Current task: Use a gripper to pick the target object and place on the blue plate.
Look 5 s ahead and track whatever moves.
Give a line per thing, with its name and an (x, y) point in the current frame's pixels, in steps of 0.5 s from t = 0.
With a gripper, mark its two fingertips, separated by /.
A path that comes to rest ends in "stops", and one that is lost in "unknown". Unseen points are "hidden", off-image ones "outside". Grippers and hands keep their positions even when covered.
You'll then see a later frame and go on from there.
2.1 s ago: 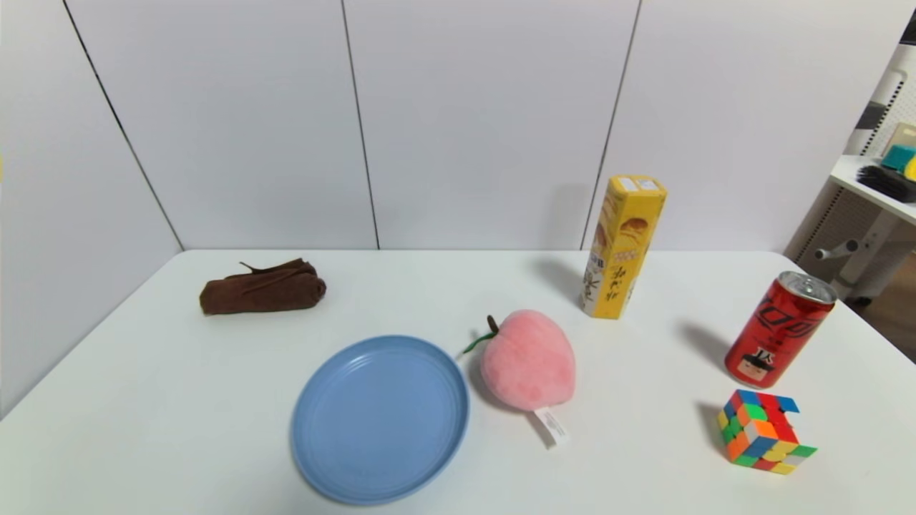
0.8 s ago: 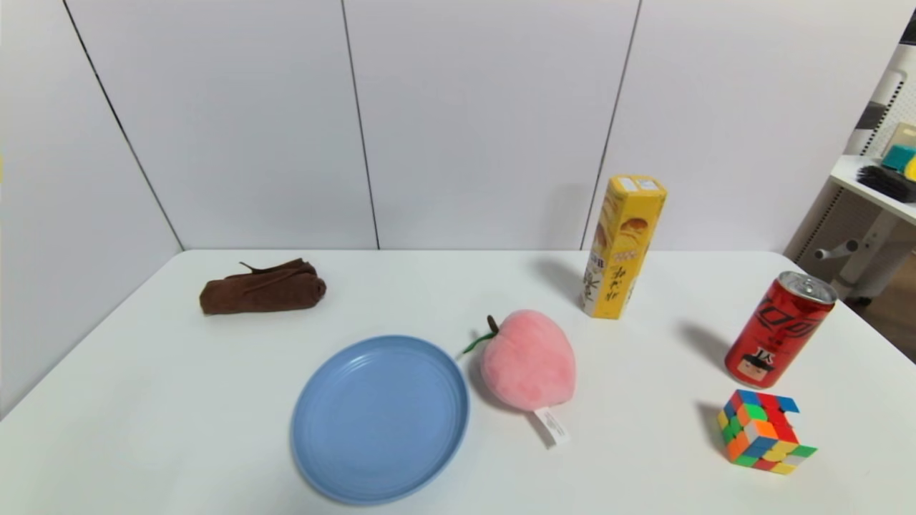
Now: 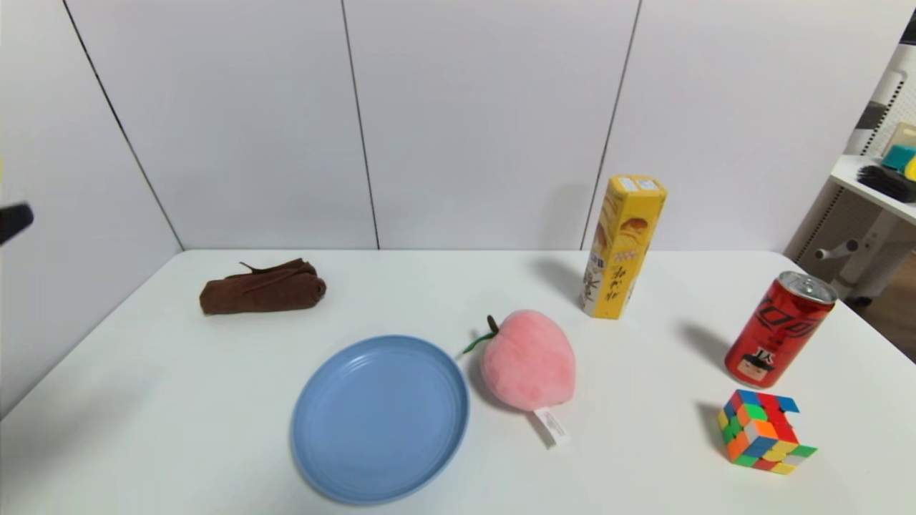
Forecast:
brown cloth: (263, 290) (263, 290) (263, 290) (263, 290) (263, 290) (264, 290) (266, 289) (257, 280) (290, 324) (336, 351) (360, 354)
black gripper: (29, 209)/(33, 216) (199, 116)/(203, 123) (235, 179)/(262, 209) (264, 253)/(269, 295) (271, 265)/(275, 307) (276, 273)/(280, 310) (278, 281)/(283, 304) (275, 265)/(278, 278) (309, 297)/(313, 316) (349, 326)/(354, 349) (373, 334)/(377, 355)

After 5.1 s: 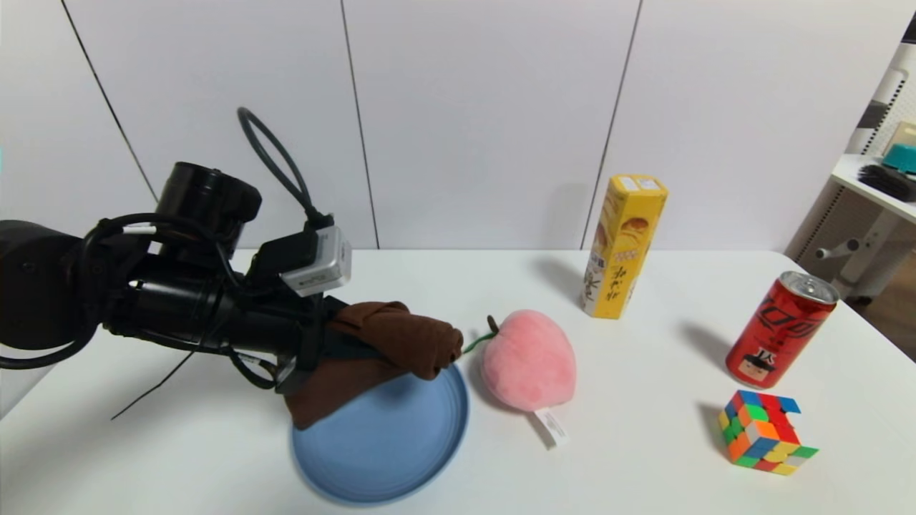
brown cloth: (365, 353) (375, 369) (376, 370) (373, 368) (370, 378) (375, 413) stops
black gripper: (378, 335)/(382, 355) (389, 351)/(394, 372) (391, 352)/(395, 373) (390, 330)/(400, 381) (382, 307)/(396, 384) (349, 277)/(370, 357) (178, 222)/(242, 281) (17, 295)/(116, 345) outside outside outside

